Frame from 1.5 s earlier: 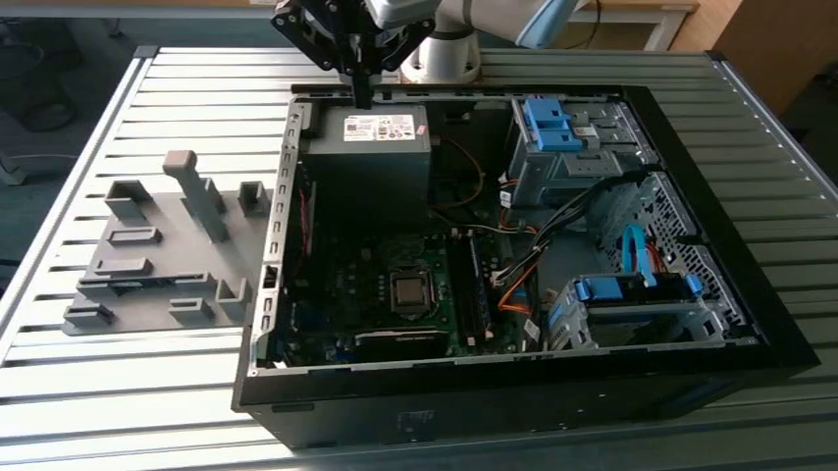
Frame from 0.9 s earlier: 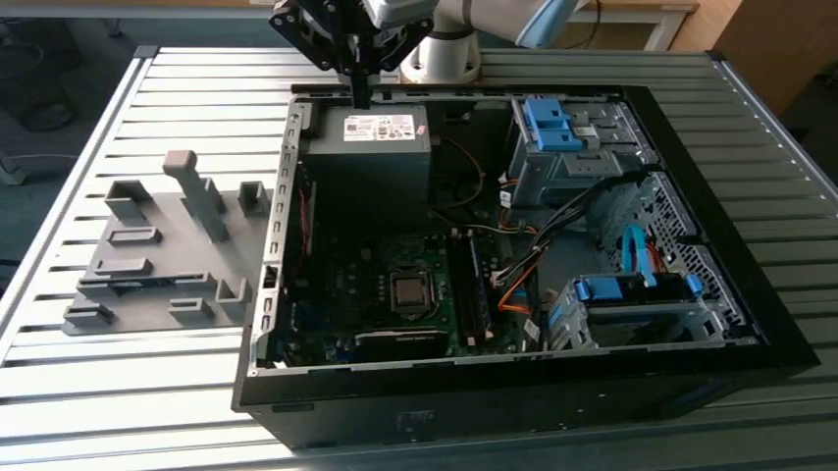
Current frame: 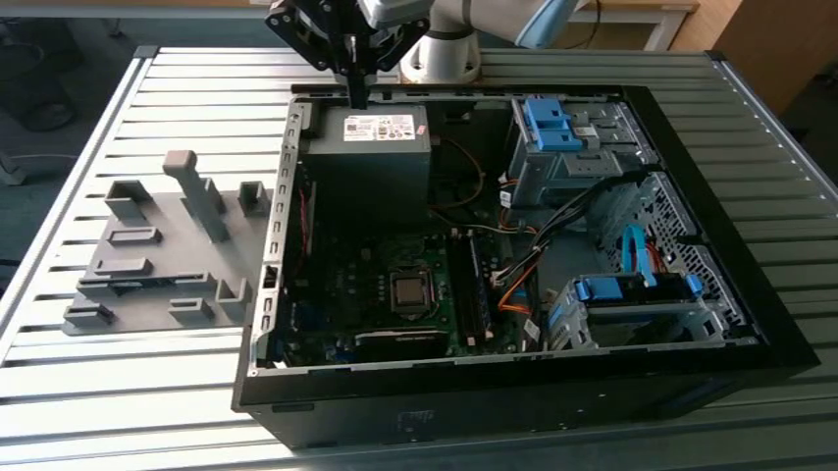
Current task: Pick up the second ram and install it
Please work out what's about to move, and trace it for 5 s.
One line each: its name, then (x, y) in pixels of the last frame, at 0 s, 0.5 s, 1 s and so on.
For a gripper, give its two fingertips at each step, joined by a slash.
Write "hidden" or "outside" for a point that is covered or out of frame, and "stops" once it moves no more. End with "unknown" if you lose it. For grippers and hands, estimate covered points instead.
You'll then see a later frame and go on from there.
gripper: (362, 108)/(362, 108) (361, 108)/(360, 108) (360, 108)/(359, 108) (359, 108)/(358, 108) (353, 108)/(353, 108) (349, 108)/(349, 108) (348, 108)/(348, 108) stops

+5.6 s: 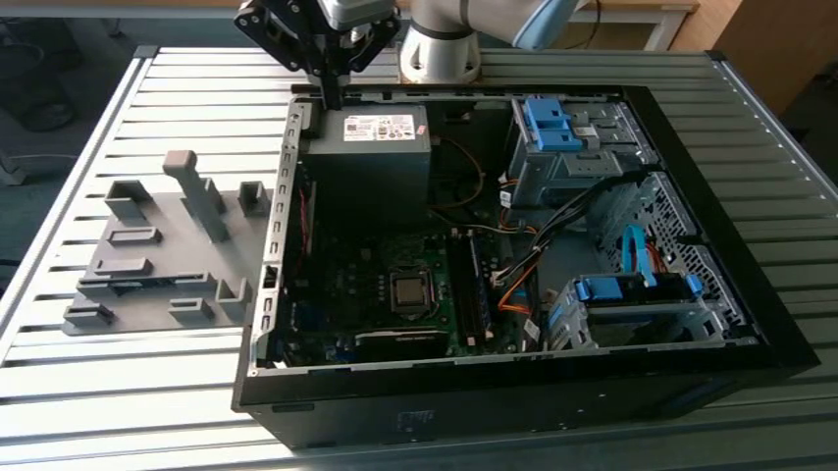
gripper: (338, 109)/(337, 109) (335, 109)/(334, 109) (333, 109)/(332, 109) (330, 109)/(330, 109) (328, 109)/(328, 109) (327, 109)/(326, 109) (325, 109)/(324, 109) (323, 109)/(322, 109) stops

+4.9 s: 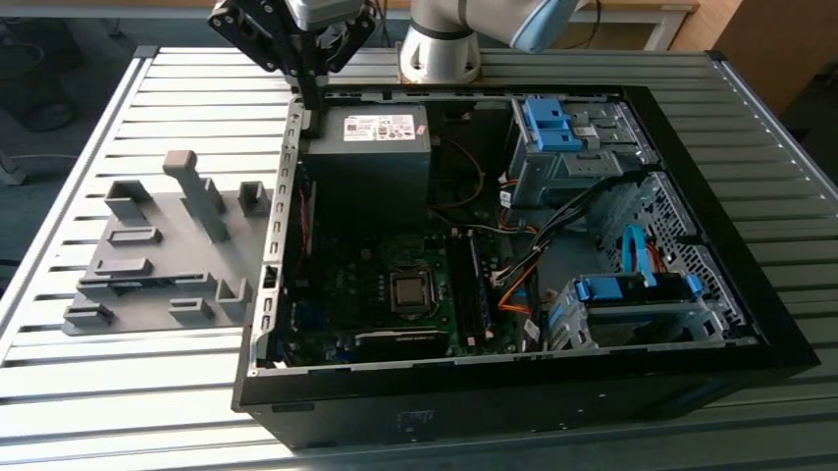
gripper: (318, 109)/(317, 109) (316, 109)/(315, 109) (314, 109)/(313, 109) (312, 109)/(311, 109) (310, 109)/(309, 109) (309, 109)/(308, 109) (306, 109)/(305, 109) (303, 109)/(303, 109) stops

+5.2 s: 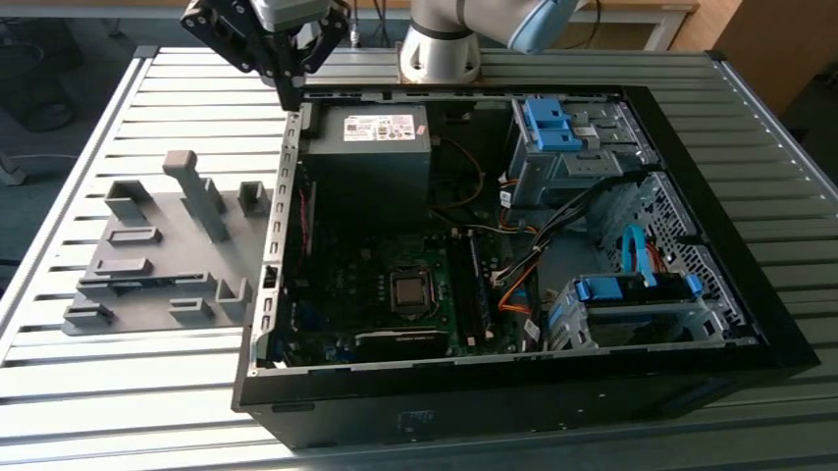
gripper: (296, 110)/(296, 110) (294, 110)/(294, 110) (293, 110)/(292, 110) (291, 110)/(290, 110) (289, 110)/(288, 110) (287, 110)/(286, 110) (285, 110)/(284, 110) (282, 110)/(281, 110) (280, 110)/(279, 110) stops

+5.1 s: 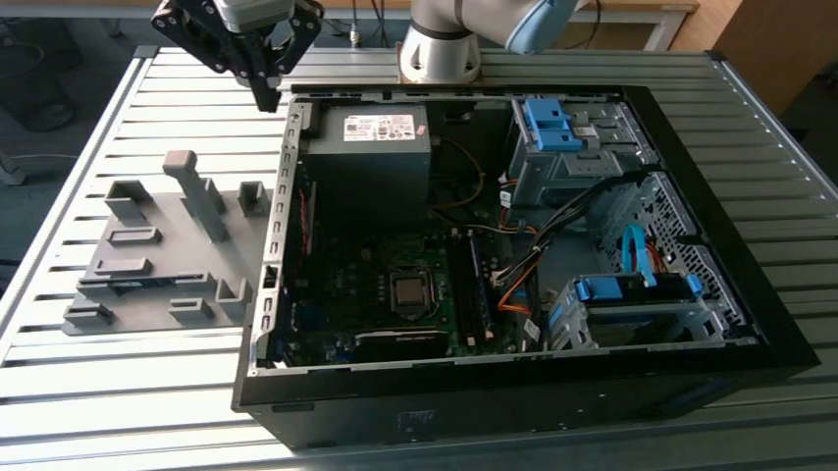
gripper: (274, 110)/(273, 110) (272, 110)/(271, 110) (269, 110)/(268, 110) (267, 110)/(266, 110) (264, 110)/(264, 110) (262, 110)/(261, 110) (257, 110)/(257, 110) (253, 110)/(252, 110) (250, 110)/(249, 110) (246, 110)/(246, 110) (243, 110)/(242, 110)

